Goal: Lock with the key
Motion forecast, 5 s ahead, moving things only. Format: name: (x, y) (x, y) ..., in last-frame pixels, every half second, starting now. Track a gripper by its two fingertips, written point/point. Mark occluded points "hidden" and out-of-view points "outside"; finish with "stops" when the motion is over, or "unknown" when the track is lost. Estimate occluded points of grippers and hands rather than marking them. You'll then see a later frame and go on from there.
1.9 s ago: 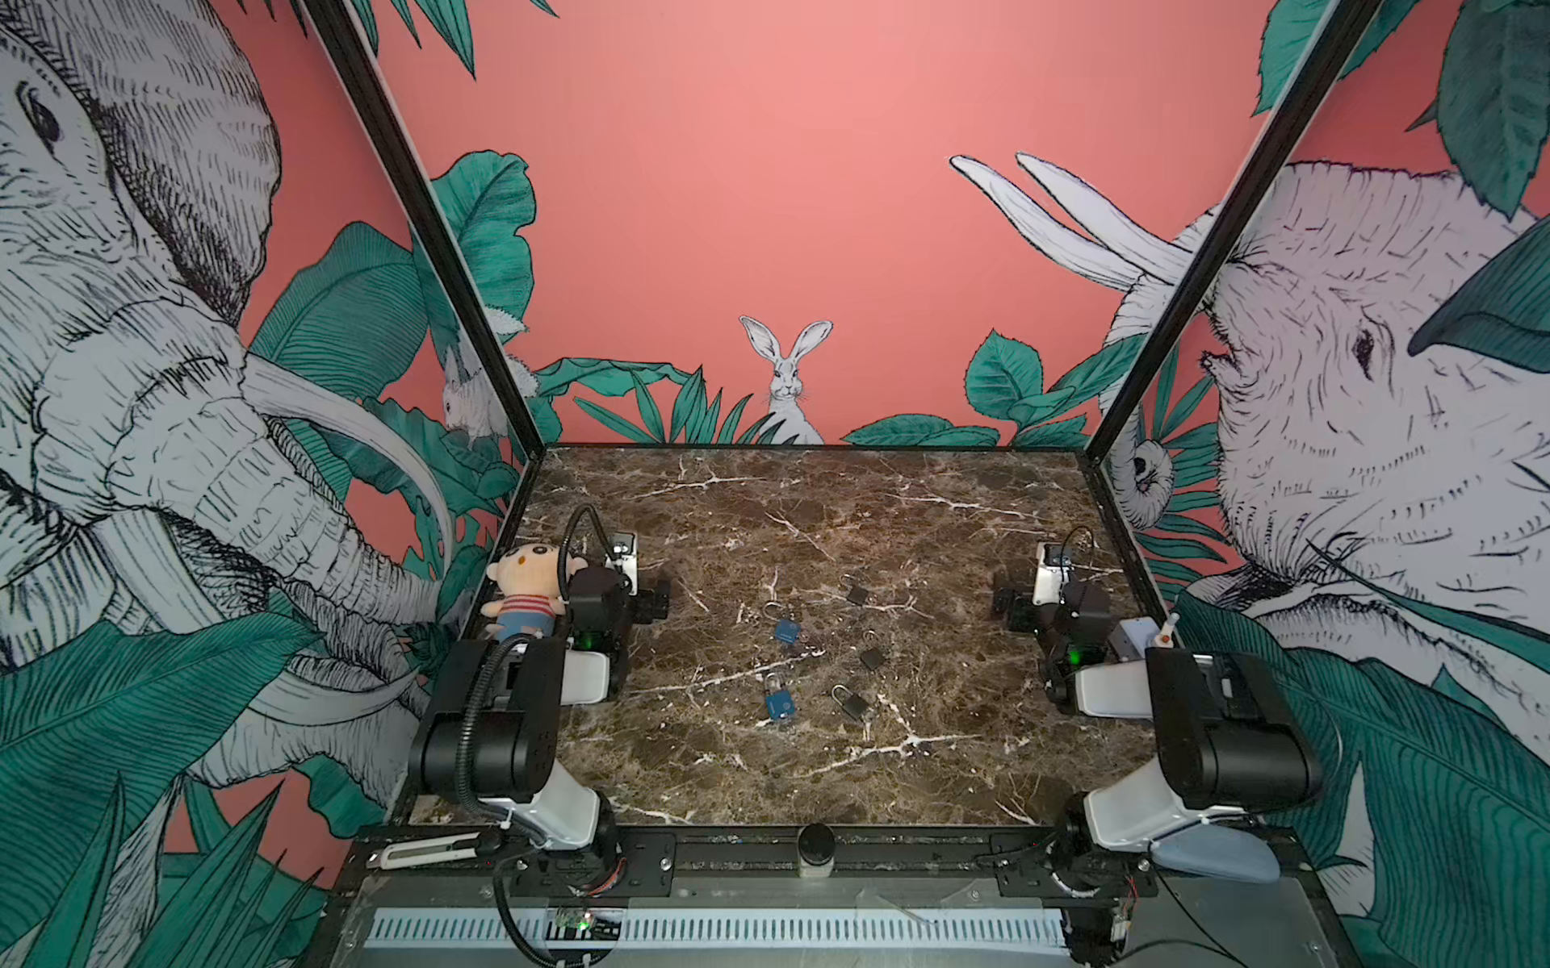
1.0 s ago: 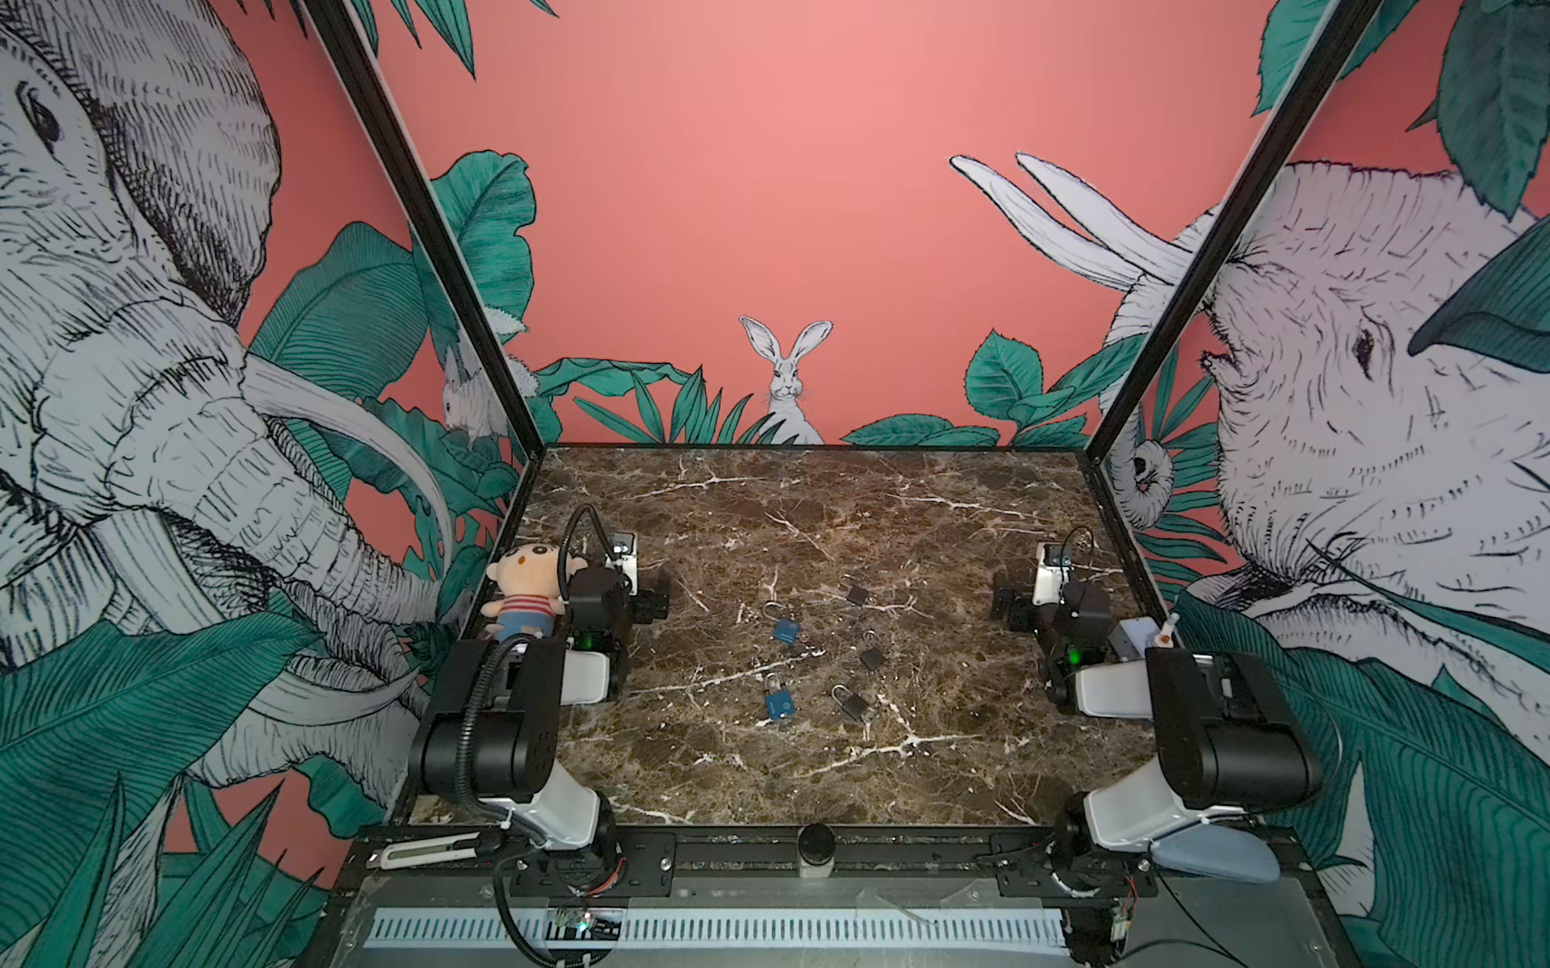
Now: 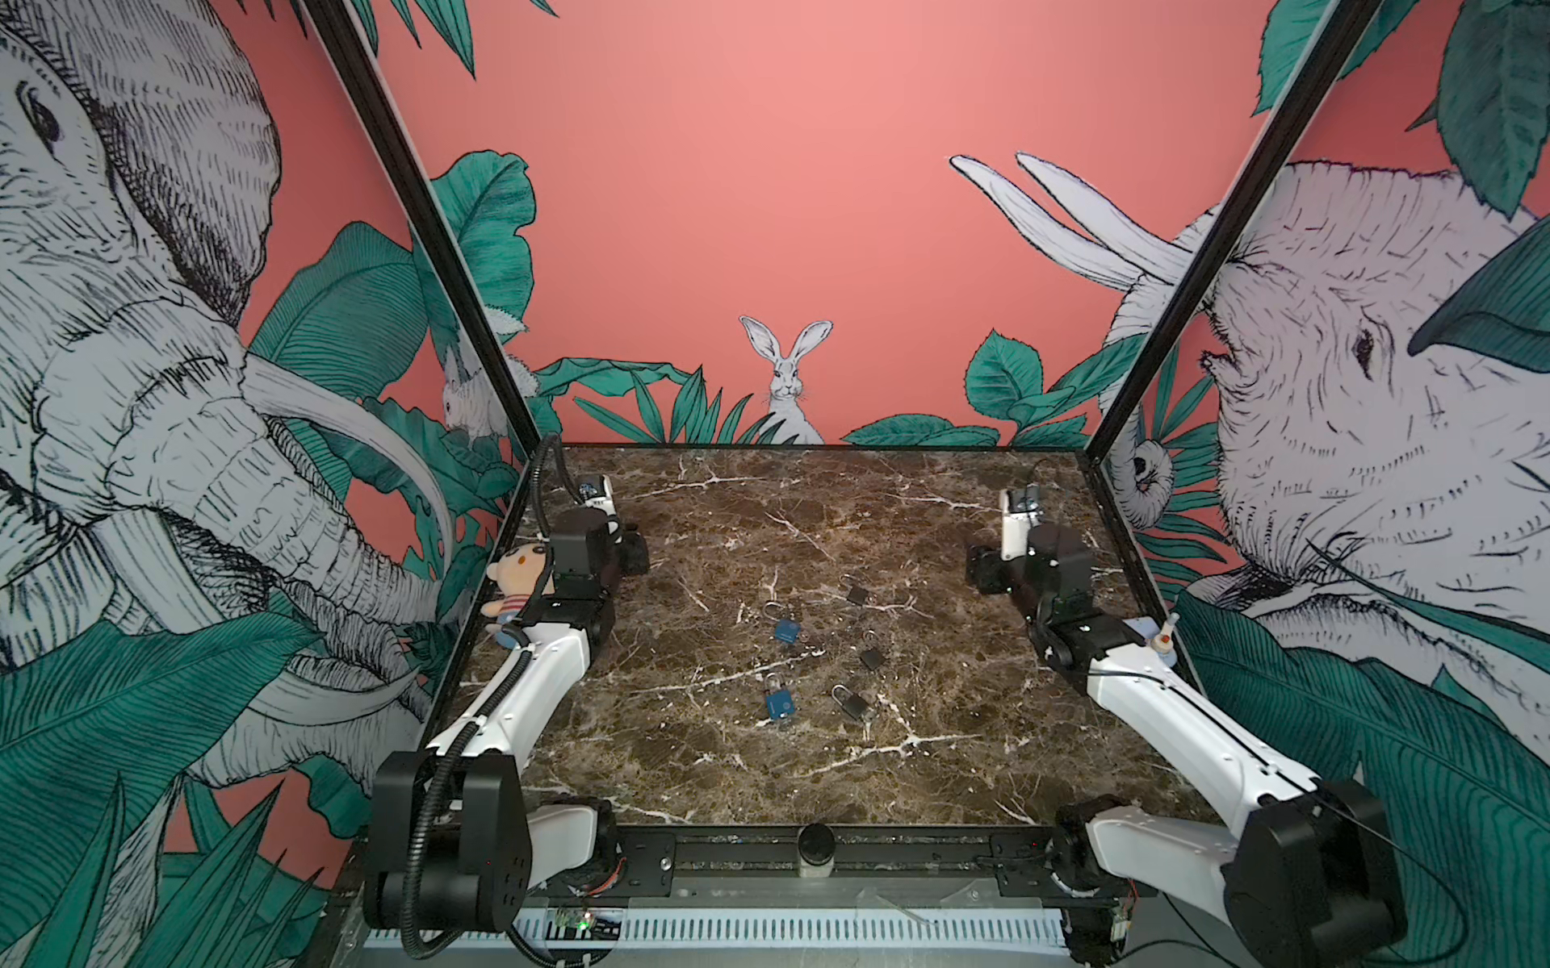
black padlock: (869, 656) (869, 656) (869, 656) (869, 656) (868, 652) (864, 635) (860, 622) stops
robot's left gripper: (613, 527)/(636, 524) (653, 563)/(676, 561) (670, 568)/(690, 567) (670, 569)/(690, 568) (671, 570)/(689, 569) (672, 573)/(689, 572) (717, 586)/(733, 588) (799, 583)/(812, 585) (842, 583)/(855, 585) (861, 599)/(873, 600) (867, 600)/(875, 601)
robot's right gripper: (966, 539)/(1016, 534) (894, 642)/(928, 627) (866, 654)/(893, 638) (865, 665)/(885, 652) (864, 666)/(882, 655) (866, 662)/(879, 653) (867, 622)/(881, 612) stops

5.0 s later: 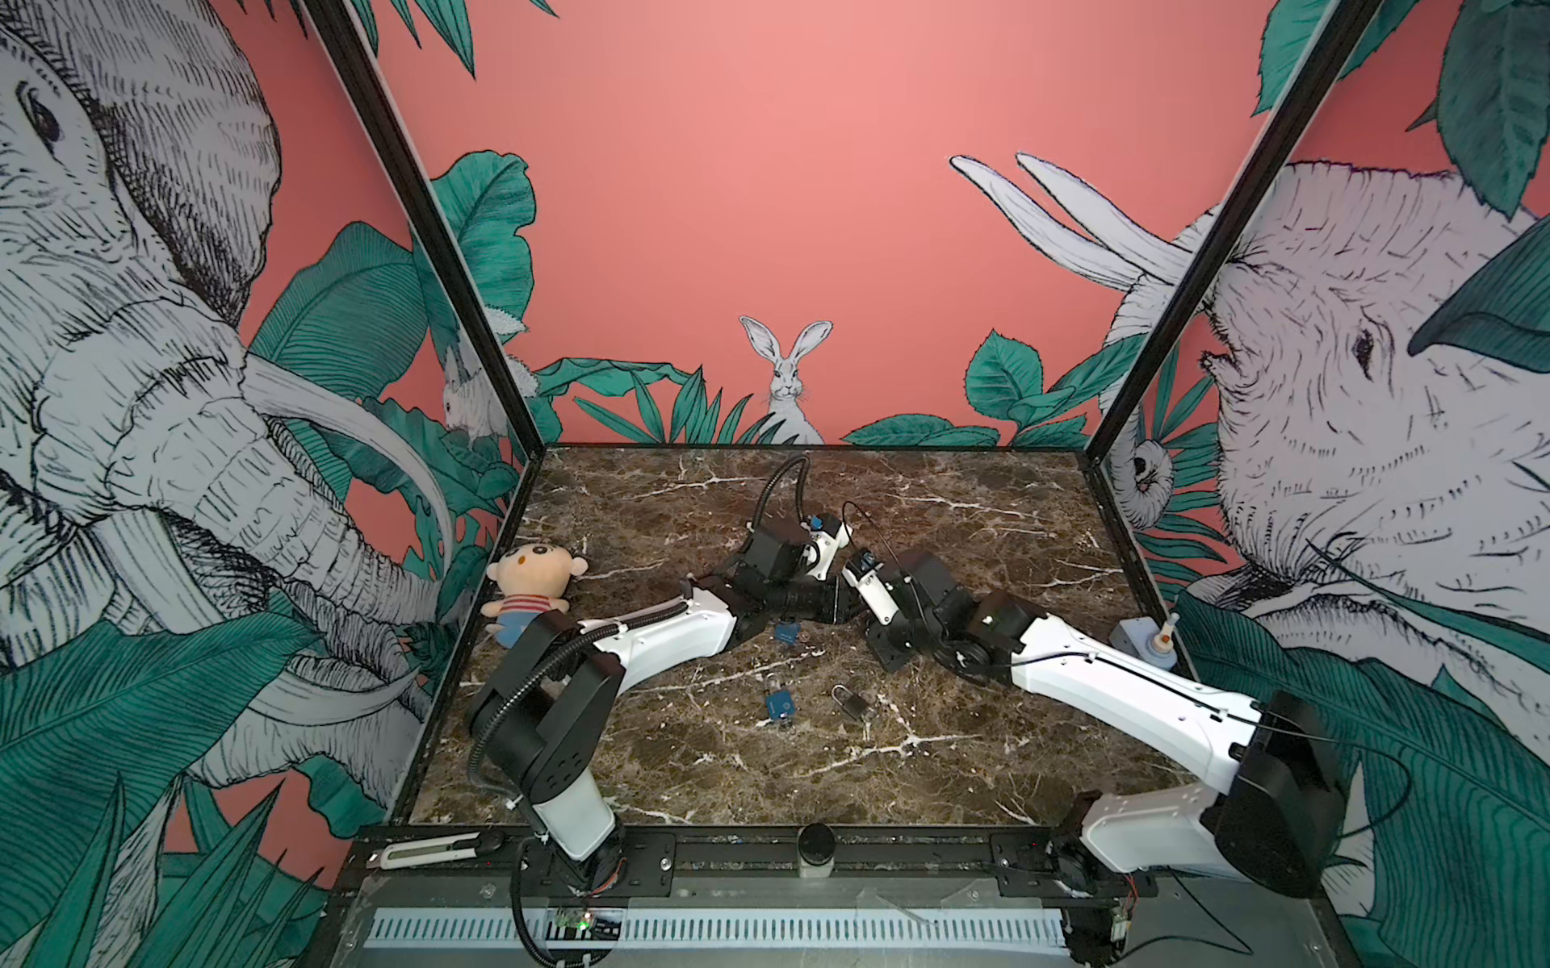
black padlock: (862, 620) (862, 620) (862, 620) (856, 616) (861, 607) (866, 596) (871, 581) stops
robot's left gripper: (867, 600)/(875, 601) (870, 600)/(876, 601) (875, 595)/(877, 595) (873, 592)/(874, 592) (868, 589)/(868, 589) (866, 576)/(867, 576) (870, 566)/(871, 566) (875, 556)/(875, 556) (876, 551)/(877, 550) (876, 550)/(876, 549) (847, 537)/(860, 529)
robot's right gripper: (863, 630)/(877, 619) (863, 631)/(876, 620) (863, 630)/(877, 619) (854, 628)/(879, 610) (884, 622)/(913, 608) (874, 612)/(894, 602) (869, 599)/(885, 589) stops

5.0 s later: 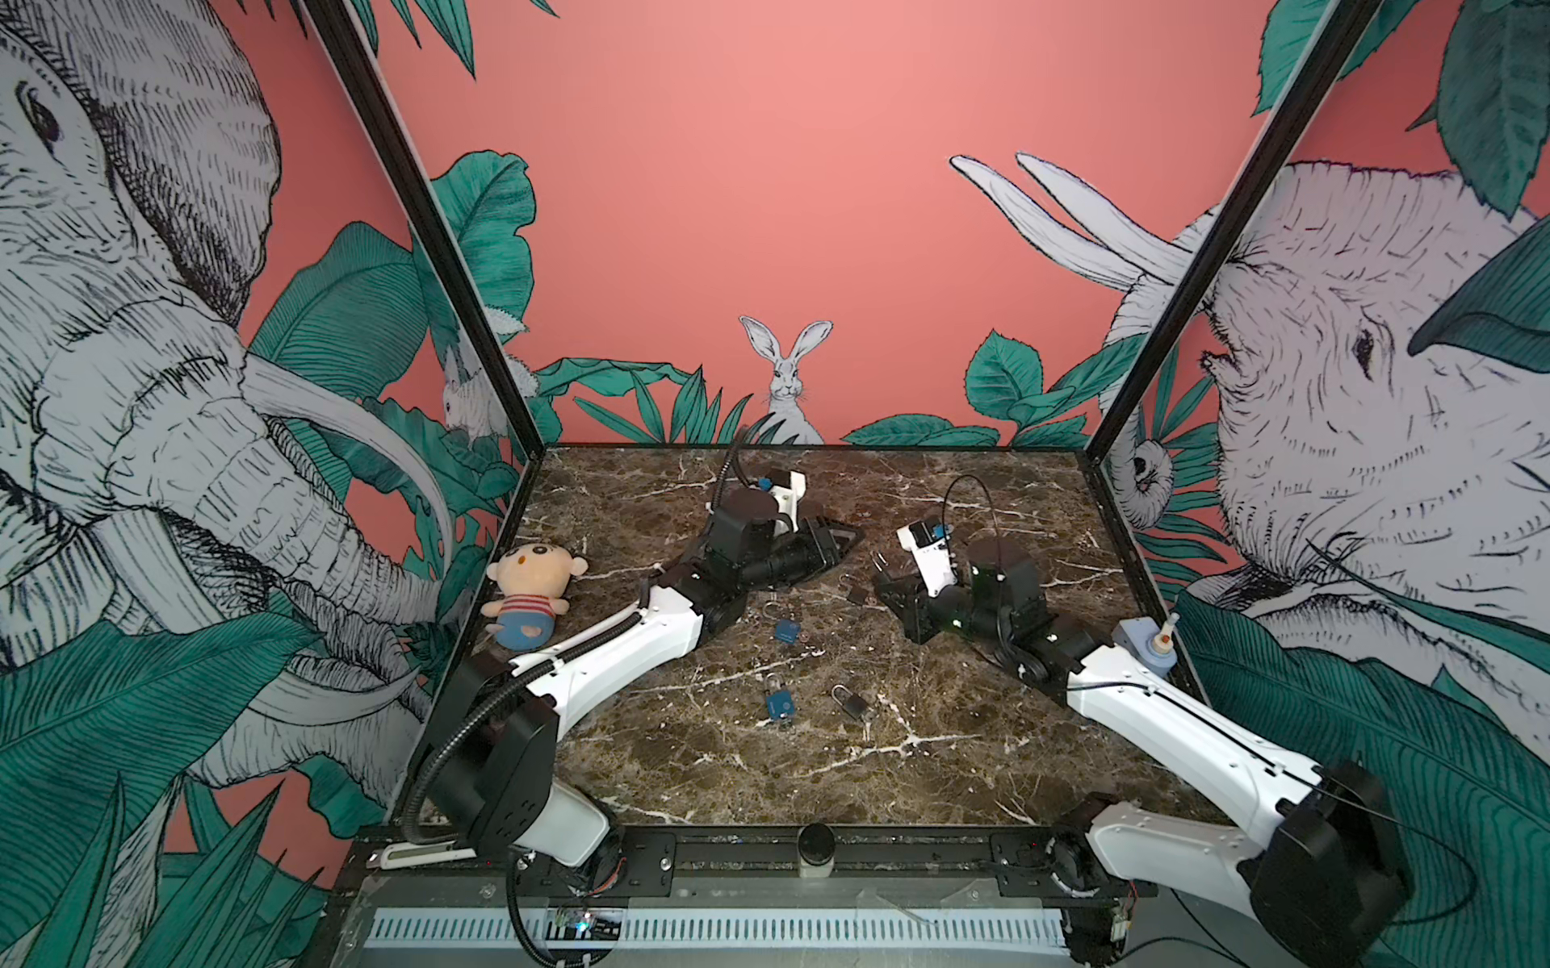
black padlock: (879, 574) (871, 592) (861, 606) (857, 610) (856, 606) (852, 604) stops
robot's left gripper: (847, 537)/(860, 529) (817, 525)/(834, 530) (844, 557)/(854, 563) (846, 573)/(854, 579) (844, 583)/(851, 588) stops
robot's right gripper: (877, 591)/(881, 588) (867, 615)/(870, 613) (859, 627)/(861, 625) (856, 624)/(858, 621) stops

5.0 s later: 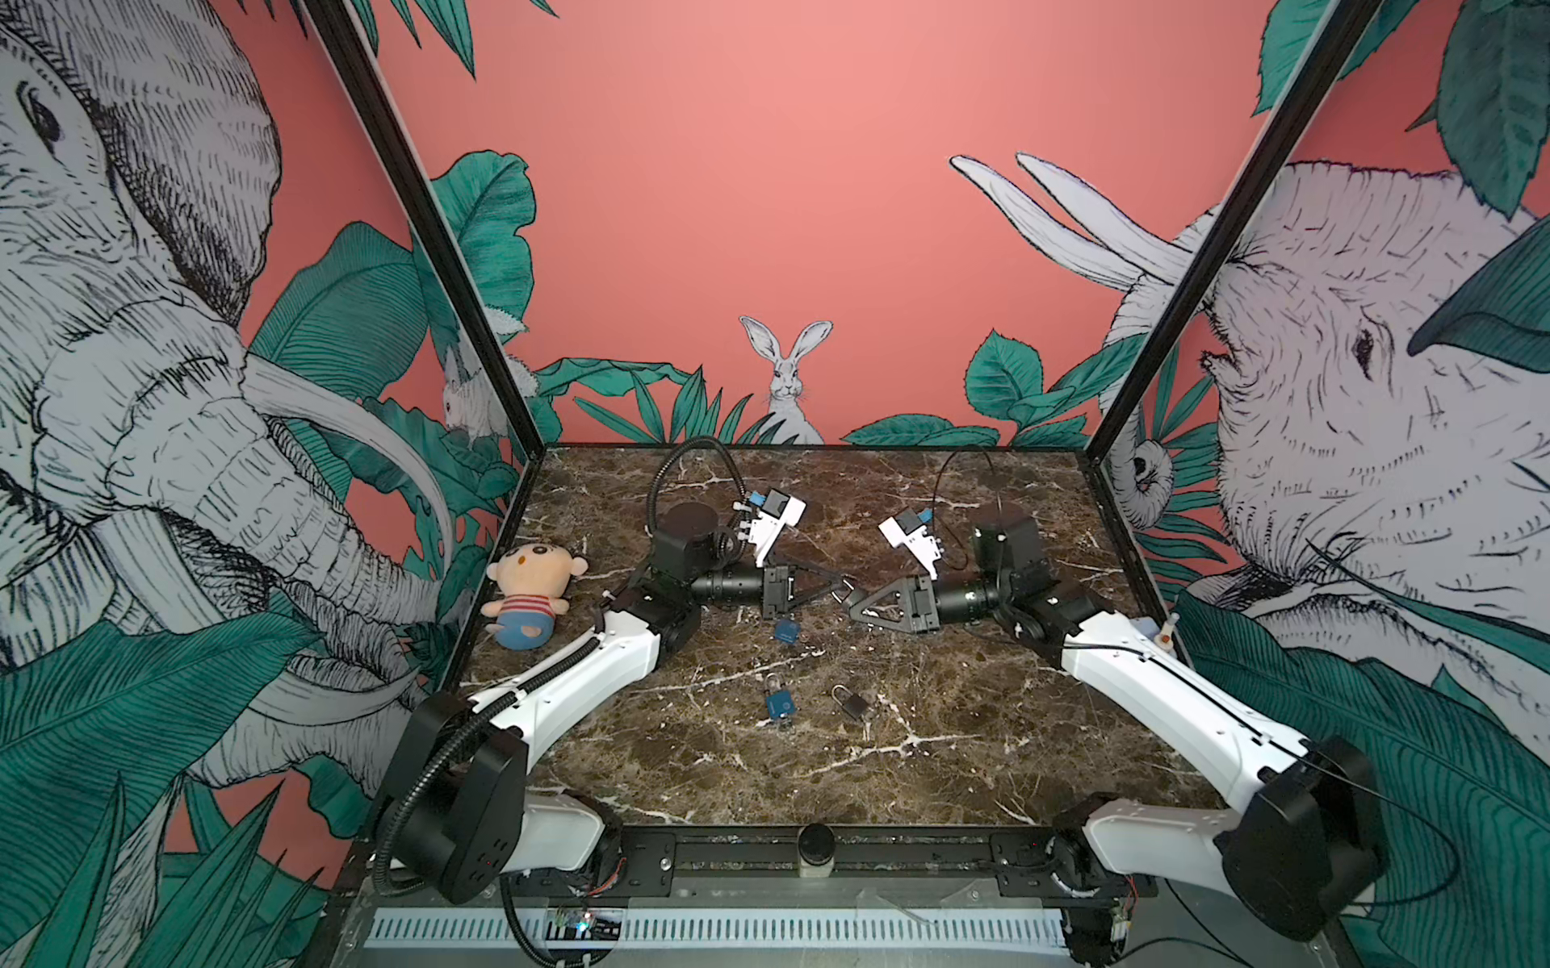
black padlock: (848, 593) (843, 598) (841, 600) (838, 600) (838, 597) (836, 595) (831, 591) (831, 575) (827, 567) (811, 549) (858, 582)
small silver key: (865, 612) (860, 617) (858, 620) (855, 620) (854, 620) (852, 619) (850, 613) (851, 597) (852, 594) (861, 590) (926, 585)
robot's left gripper: (841, 584)/(842, 584) (840, 592)/(840, 592) (839, 598)/(840, 598) (839, 594)/(840, 594) (839, 589)/(841, 590) (841, 593)/(841, 593) (829, 580)/(829, 580) (829, 561)/(830, 561) (827, 555)/(827, 555) (798, 529)/(799, 529) (841, 563)/(841, 563)
robot's right gripper: (849, 614)/(851, 614) (846, 617)/(847, 618) (843, 621)/(844, 621) (842, 620)/(843, 620) (841, 618)/(842, 618) (840, 619)/(840, 618) (845, 601)/(848, 595) (846, 598)/(848, 593) (846, 595)/(846, 594) (850, 604)/(850, 604) (914, 589)/(914, 589)

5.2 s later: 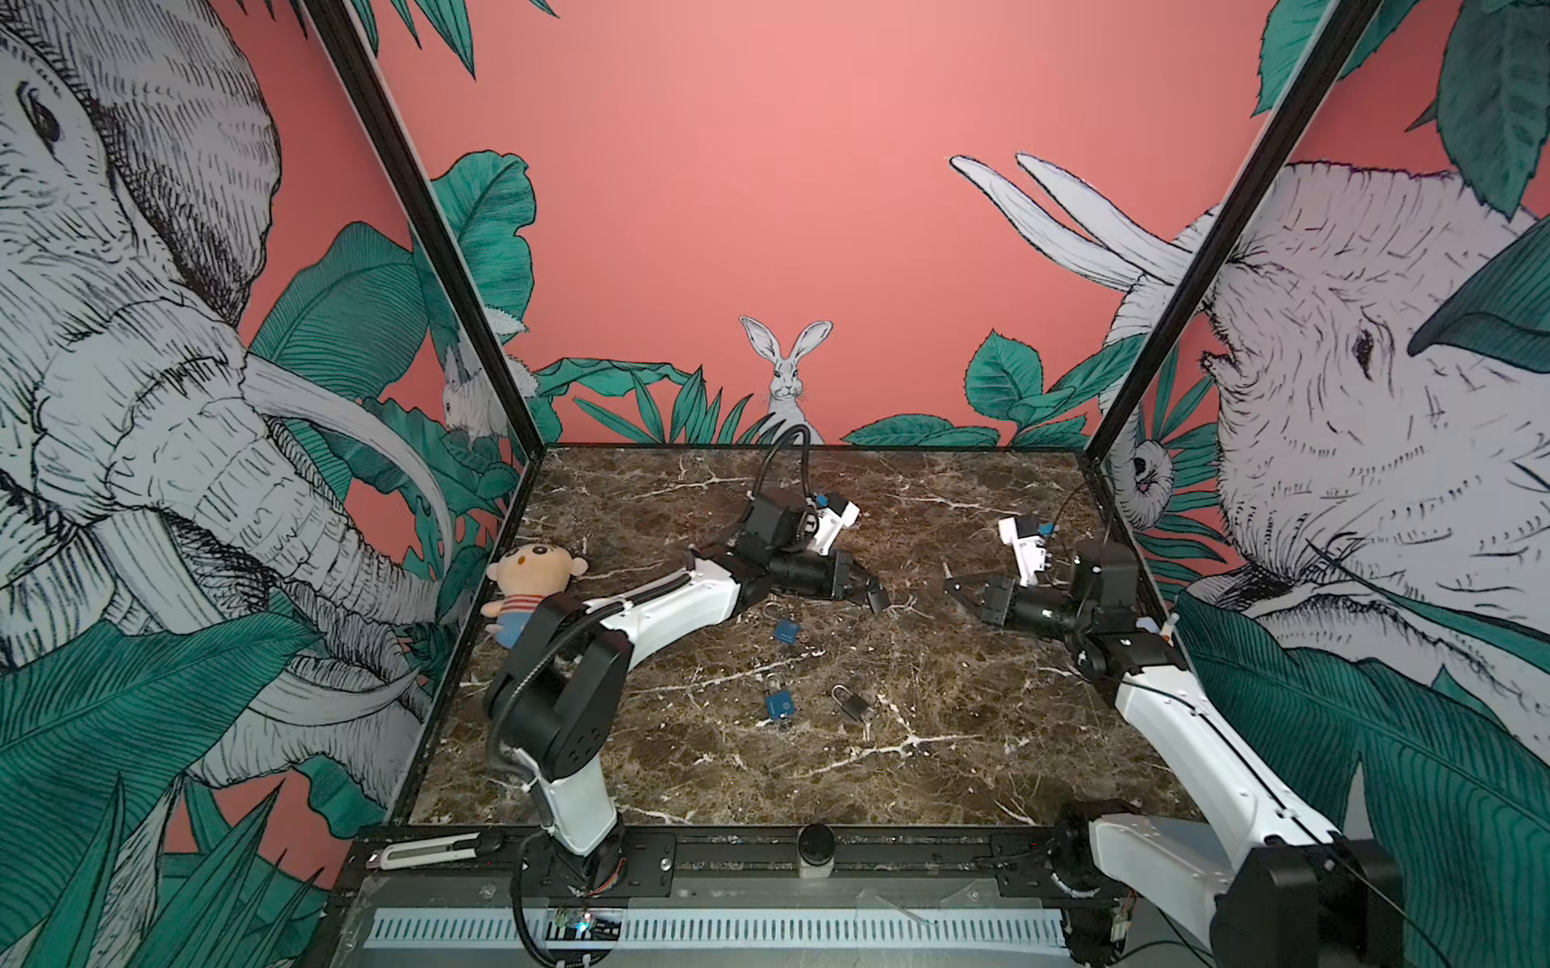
black padlock: (877, 595) (919, 605) (934, 608) (943, 613) stops
small silver key: (952, 583) (993, 568) (995, 564) (995, 564) (995, 566) hidden hidden hidden hidden hidden hidden
robot's left gripper: (876, 582)/(877, 582) (927, 592)/(927, 592) (937, 601)/(938, 601) (950, 606)/(950, 606) (946, 601)/(959, 600) (901, 589)/(914, 588) (882, 548)/(895, 548) (863, 554)/(876, 553) (861, 552)/(873, 551) (859, 553)/(871, 551) (814, 554)/(825, 553)
robot's right gripper: (947, 584)/(948, 584) (991, 572)/(992, 572) (993, 569)/(994, 570) (991, 571)/(992, 571) (993, 582)/(994, 583) (984, 621)/(985, 621) (977, 634)/(978, 634) (966, 626)/(967, 626) (959, 619)/(968, 623) (965, 602)/(976, 607) (923, 587)/(940, 587)

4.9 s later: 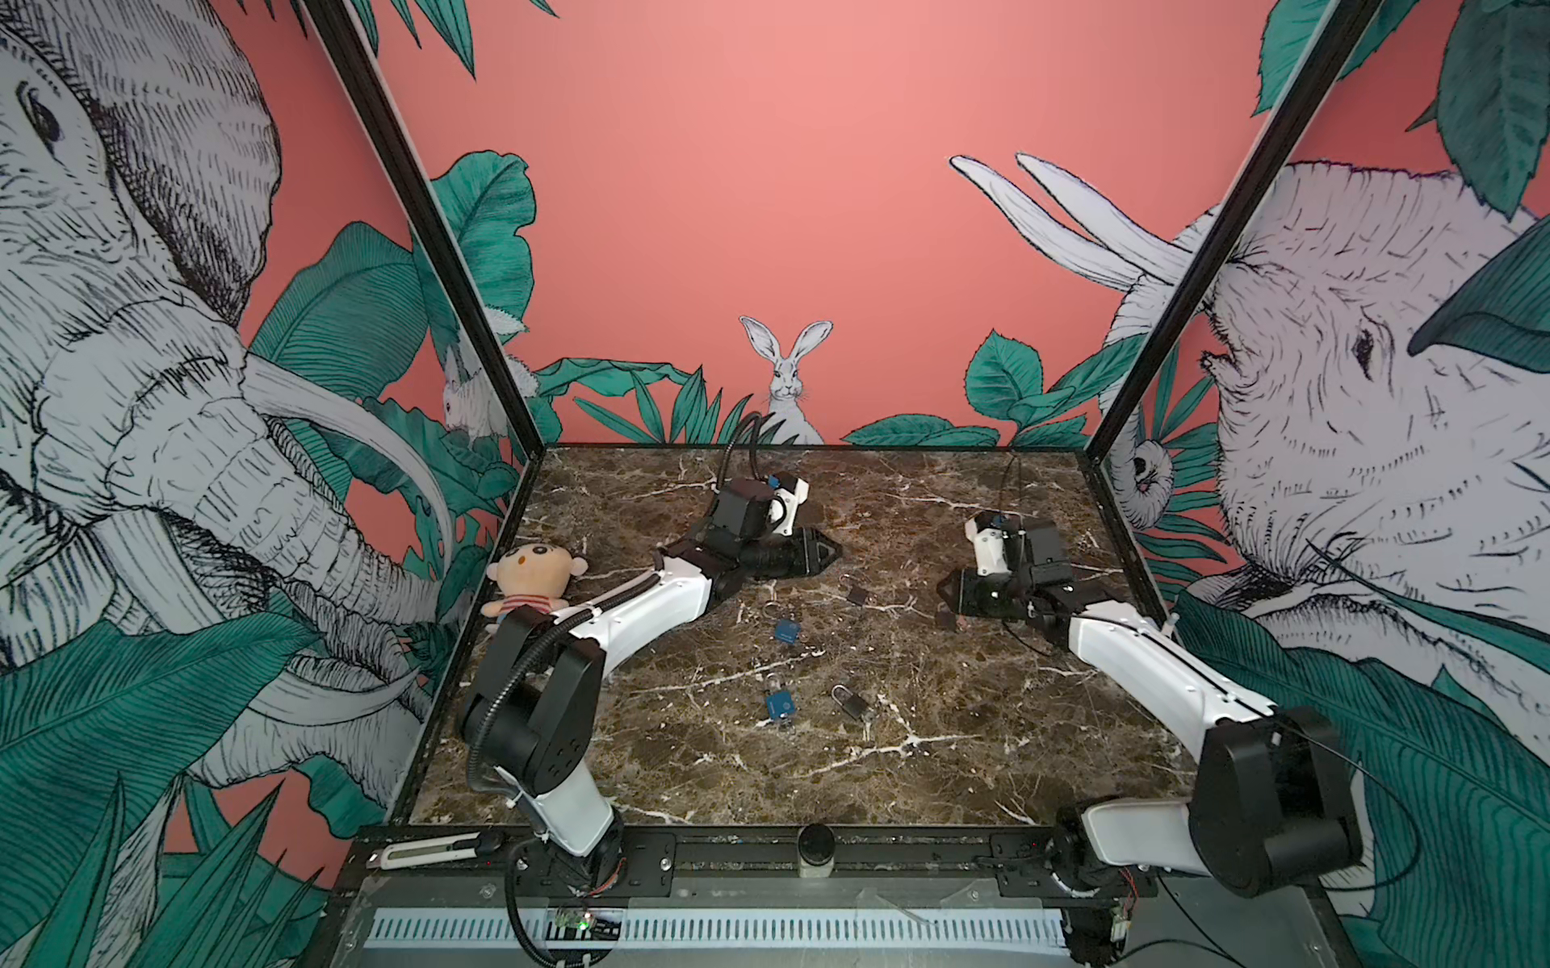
robot's left gripper: (828, 551)/(840, 550) (768, 577)/(780, 574) (761, 581)/(772, 576) (759, 585)/(770, 581) (760, 586)/(771, 582) (761, 585)/(772, 580) (760, 582)/(771, 578) (760, 582)/(771, 577) (772, 586)/(781, 582) (803, 574)/(812, 571) (819, 571)/(827, 568)
robot's right gripper: (938, 588)/(954, 590) (875, 590)/(894, 584) (853, 584)/(872, 577) (843, 596)/(862, 588) (842, 603)/(861, 593) (847, 602)/(864, 592) (846, 602)/(861, 591) (846, 599)/(858, 590) (844, 588)/(856, 579) (826, 607)/(837, 596) (826, 609)/(838, 597)

